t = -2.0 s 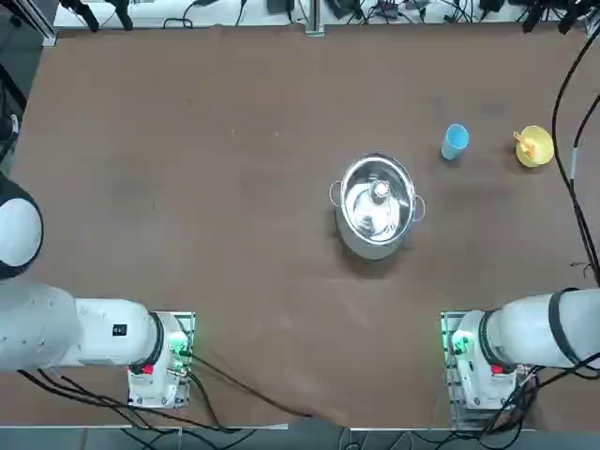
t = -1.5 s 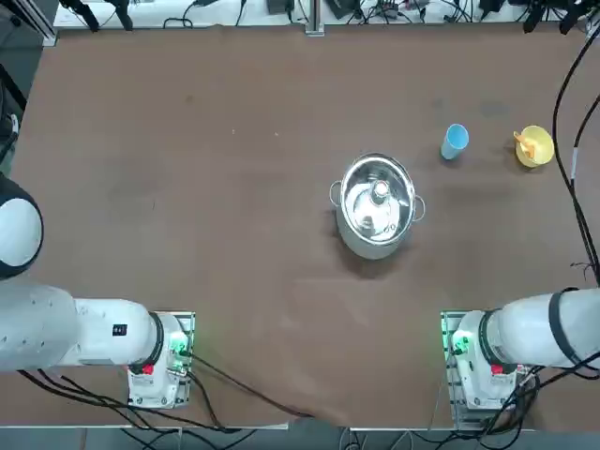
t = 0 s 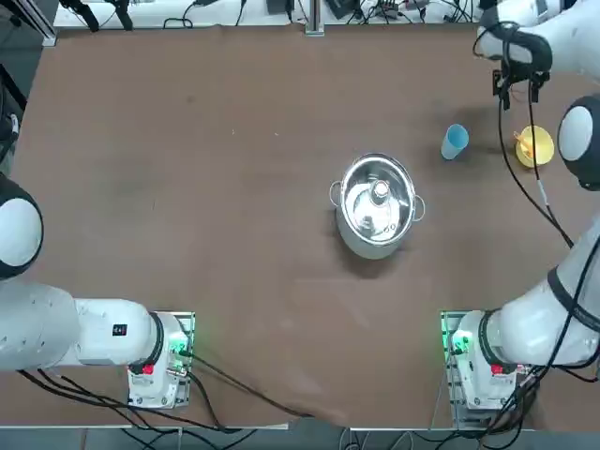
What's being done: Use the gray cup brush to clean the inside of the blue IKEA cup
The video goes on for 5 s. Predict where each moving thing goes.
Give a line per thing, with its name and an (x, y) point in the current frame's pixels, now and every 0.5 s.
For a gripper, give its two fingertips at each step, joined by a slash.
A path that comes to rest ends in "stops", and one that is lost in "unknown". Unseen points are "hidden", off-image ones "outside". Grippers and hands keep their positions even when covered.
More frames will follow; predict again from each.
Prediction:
orange-handled cup brush: (524, 144) (524, 144) (524, 144) (524, 144) (524, 144) (524, 144) (524, 144) (524, 145) (525, 145) (527, 140) (526, 124)
right gripper: (505, 109)/(535, 102) (503, 124)/(528, 117) (502, 135)/(524, 128) (503, 141)/(524, 133) (507, 143)/(525, 135) (508, 142)/(527, 134) (510, 142)/(528, 133) (512, 142)/(527, 135) (516, 140)/(524, 136) (522, 131)/(527, 129) (522, 112)/(528, 111)

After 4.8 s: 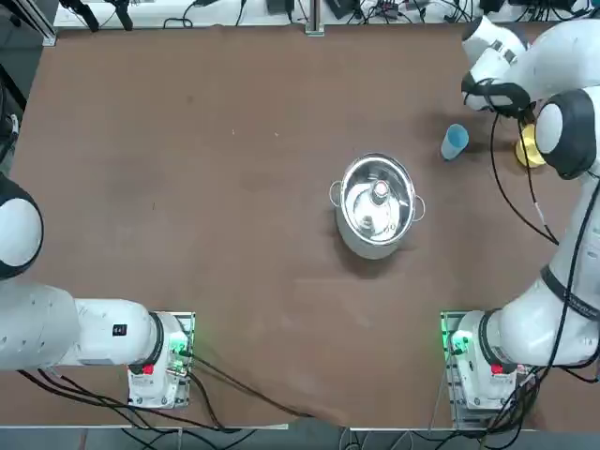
orange-handled cup brush: (529, 134) (524, 115) (511, 99) (487, 106) (469, 117) (459, 126) (461, 133) (464, 135) stops
right gripper: (525, 123)/(531, 121) (520, 102)/(526, 101) (509, 84)/(515, 83) (489, 91)/(496, 91) (474, 103)/(480, 103) (463, 112)/(470, 113) (466, 120)/(472, 120) stops

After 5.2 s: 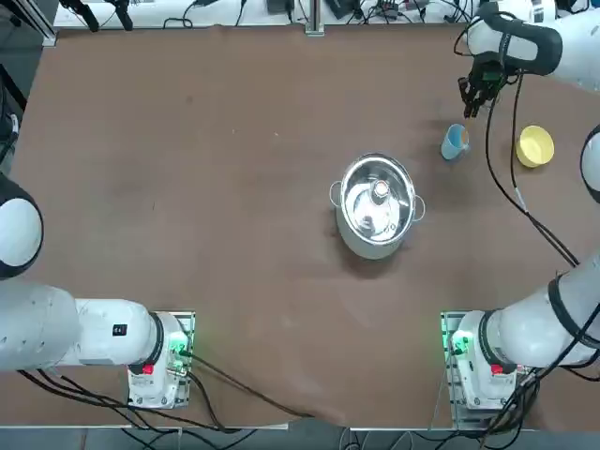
orange-handled cup brush: (466, 133) (456, 131) (453, 135) (454, 137) (461, 136) (464, 131) (458, 129) (453, 130) (459, 135) (462, 135) (464, 129)
right gripper: (468, 117)/(473, 117) (457, 116)/(463, 117) (453, 121)/(459, 122) (455, 125)/(462, 125) (463, 123)/(469, 123) (465, 116)/(471, 116) (459, 115)/(465, 115) (455, 115)/(461, 116) (459, 121)/(465, 122) (463, 121)/(470, 121) (465, 114)/(471, 115)

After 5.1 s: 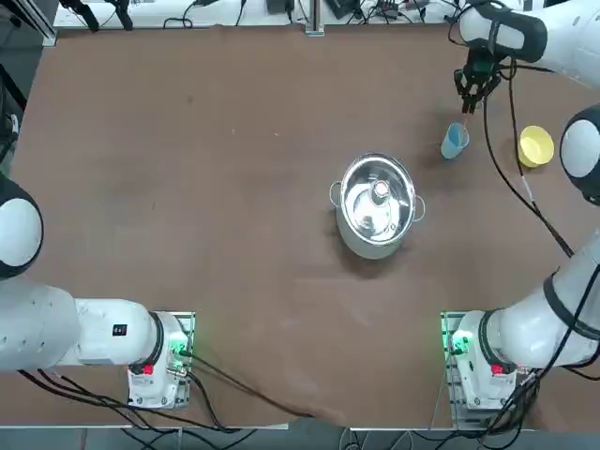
orange-handled cup brush: (464, 127) (455, 125) (454, 130) (458, 134) (464, 133) (463, 127) (458, 115) (487, 108) (528, 109) (539, 121) (540, 135)
right gripper: (465, 112)/(472, 113) (457, 109)/(463, 110) (454, 114)/(461, 115) (459, 120)/(465, 121) (465, 119)/(472, 119) (465, 111)/(472, 112) (461, 98)/(467, 99) (488, 90)/(495, 90) (526, 91)/(533, 90) (536, 104)/(543, 103) (537, 121)/(544, 120)

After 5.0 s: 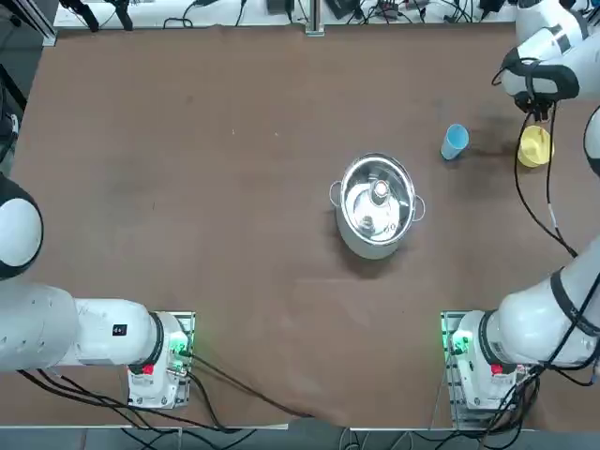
orange-handled cup brush: (540, 135) (540, 140) (539, 145) (539, 146) (537, 146) (532, 142) (527, 139) stops
right gripper: (537, 121)/(544, 120) (537, 127)/(543, 126) (536, 134)/(543, 132) (536, 135)/(543, 133) (533, 137)/(544, 134) (523, 134)/(546, 130) (508, 126)/(537, 122) (495, 107)/(523, 107) (496, 77)/(525, 76) (499, 45)/(531, 43) (510, 19)/(545, 17)

